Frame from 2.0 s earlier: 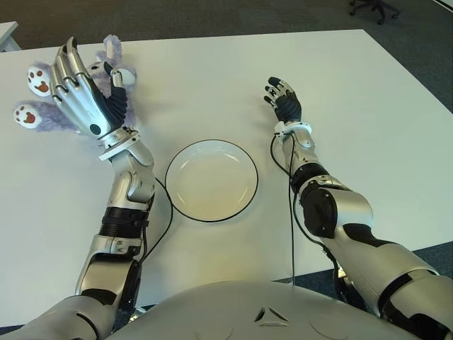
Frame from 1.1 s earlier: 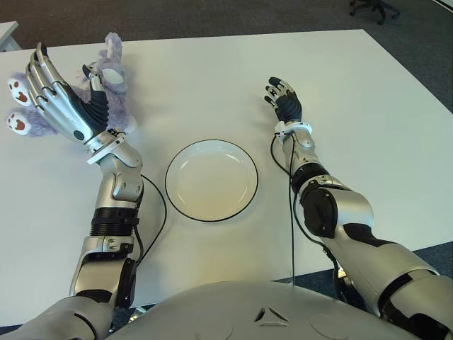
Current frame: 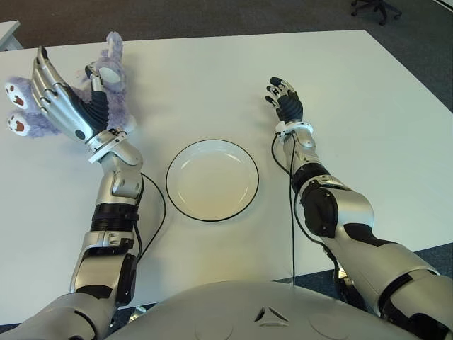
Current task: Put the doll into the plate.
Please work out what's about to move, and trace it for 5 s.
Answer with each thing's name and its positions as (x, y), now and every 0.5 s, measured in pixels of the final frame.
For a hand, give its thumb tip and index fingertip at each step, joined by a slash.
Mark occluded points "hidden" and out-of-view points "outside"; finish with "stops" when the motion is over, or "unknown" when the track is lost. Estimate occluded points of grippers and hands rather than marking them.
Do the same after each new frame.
left robot hand: (88, 68)/(42, 47) (129, 67)/(85, 42) (154, 74)/(114, 52) (152, 74)/(111, 54) (148, 73)/(103, 53) (141, 73)/(93, 56) (137, 75)/(82, 61) (131, 74)/(71, 59) (133, 71)/(73, 56) (148, 73)/(90, 50) (165, 82)/(103, 58)

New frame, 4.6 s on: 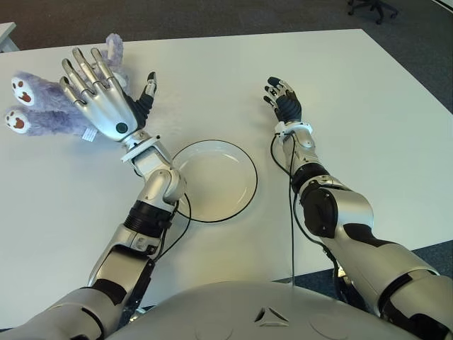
left robot hand: (152, 73)/(95, 49) (168, 84)/(105, 60) (156, 83)/(81, 57) (141, 79)/(55, 54) (105, 71)/(24, 63) (60, 69)/(0, 92) (39, 72)/(0, 106) (24, 75)/(0, 111) (28, 68)/(0, 100) (32, 61)/(0, 89) (37, 55)/(0, 79)

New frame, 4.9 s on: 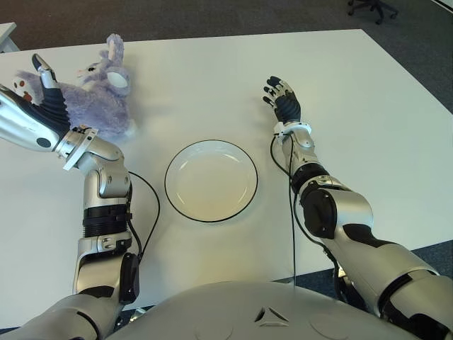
left robot hand: (35, 55)/(0, 81) (42, 53)/(0, 69) (45, 52)/(0, 59) (48, 52)/(0, 54) (47, 51)/(0, 51) (46, 51)/(0, 49) (44, 52)/(0, 48) (43, 54)/(1, 47) (44, 56)/(5, 48) (45, 57)/(16, 56) (44, 59)/(25, 63)

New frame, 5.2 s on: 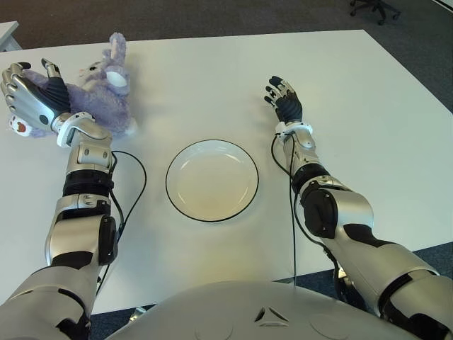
purple plush rabbit: (83, 97) (83, 98) (83, 99) (83, 99) (83, 99) (84, 99) (85, 98) (85, 97) (86, 95) (87, 91) (86, 85)
left robot hand: (43, 60)/(28, 65) (43, 62)/(29, 71) (42, 65)/(30, 77) (42, 69)/(33, 79) (41, 74)/(36, 81) (43, 76)/(39, 81) (44, 74)/(41, 79) (46, 71)/(42, 75) (51, 66)/(47, 71) (55, 57)/(51, 61) (59, 45)/(54, 48)

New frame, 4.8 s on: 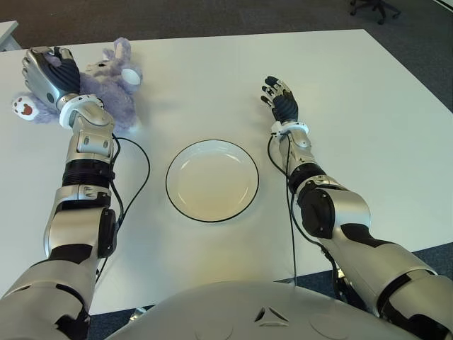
purple plush rabbit: (86, 87) (85, 81) (85, 79) (86, 77) (87, 77) (88, 76) (90, 75) (92, 74) (94, 73) (93, 75) (86, 84)
left robot hand: (57, 49)/(53, 52) (62, 38)/(56, 40) (64, 31)/(57, 33) (66, 26)/(58, 27) (68, 21)/(59, 22) (73, 19)/(62, 19) (78, 11)/(65, 8) outside outside outside outside

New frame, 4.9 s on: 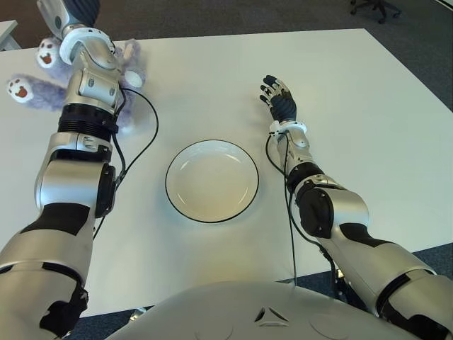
purple plush rabbit: (87, 83) (84, 88) (83, 91) (83, 91) (83, 91) (83, 91) (83, 91) (83, 91) (81, 91) stops
left robot hand: outside outside outside outside outside (80, 1)/(53, 0) (77, 5)/(30, 0) (72, 13)/(9, 2) (77, 24)/(14, 17) (74, 32)/(18, 26) (68, 38)/(17, 33)

